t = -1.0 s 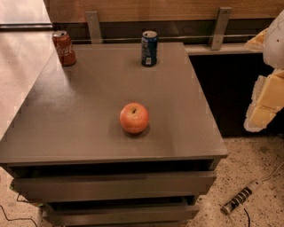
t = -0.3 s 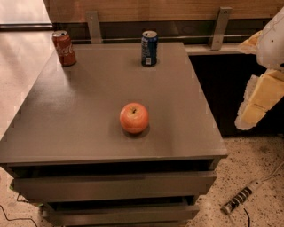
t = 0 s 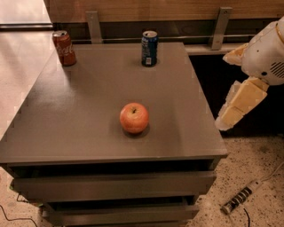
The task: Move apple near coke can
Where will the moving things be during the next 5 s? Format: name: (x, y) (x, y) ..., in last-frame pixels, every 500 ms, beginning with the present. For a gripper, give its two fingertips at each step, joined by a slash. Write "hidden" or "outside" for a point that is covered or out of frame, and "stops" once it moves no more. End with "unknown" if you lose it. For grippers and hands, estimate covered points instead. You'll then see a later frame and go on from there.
robot gripper: (219, 126)/(225, 58) (188, 127)/(201, 67) (173, 126)/(188, 69) (171, 128)/(185, 71) (162, 134)/(175, 78) (149, 138)/(162, 81) (141, 136)/(152, 87) (135, 132)/(145, 94) (129, 127)/(137, 100) (127, 128)/(135, 101) (126, 129)/(134, 102)

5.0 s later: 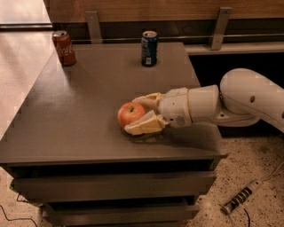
red apple: (132, 117) (126, 103) (119, 90) (111, 79) (108, 68) (107, 58) (100, 56) (91, 58) (83, 61) stops
robot gripper: (126, 129)/(134, 102) (120, 112)/(128, 90) (111, 97)/(120, 79) (102, 84)/(112, 70) (99, 72)/(109, 59) (98, 61)/(108, 49) (92, 59)/(101, 47) (83, 62)/(92, 50) (75, 65)/(85, 53) stops

